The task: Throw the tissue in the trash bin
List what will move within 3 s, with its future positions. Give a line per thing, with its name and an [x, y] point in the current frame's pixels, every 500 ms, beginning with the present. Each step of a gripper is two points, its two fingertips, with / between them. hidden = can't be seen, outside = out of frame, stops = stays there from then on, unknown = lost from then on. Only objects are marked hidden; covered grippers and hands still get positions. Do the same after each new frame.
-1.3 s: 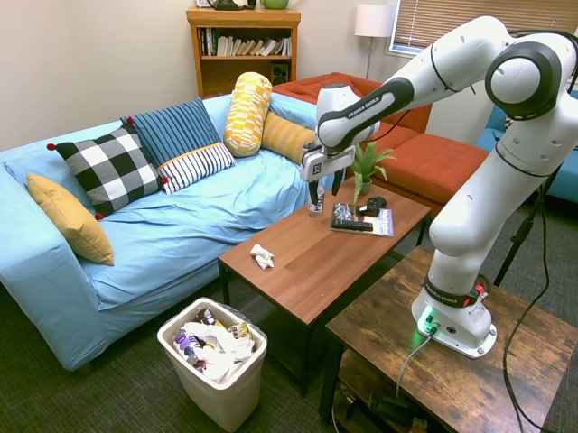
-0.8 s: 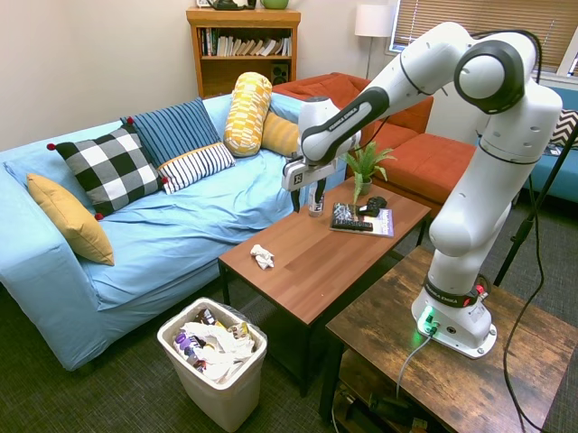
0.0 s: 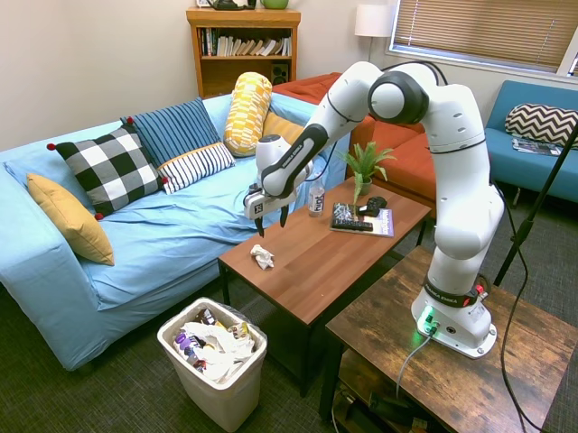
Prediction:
crumpled white tissue: [262, 257] [262, 257] [262, 257] [263, 257] [261, 251] [258, 242] [227, 264]
robot gripper: [263, 237]/[282, 227] [261, 251]/[279, 240] [259, 263]/[277, 252] [260, 264]/[274, 255] [259, 258]/[269, 252] [258, 250]/[262, 247] [228, 273]/[232, 270]

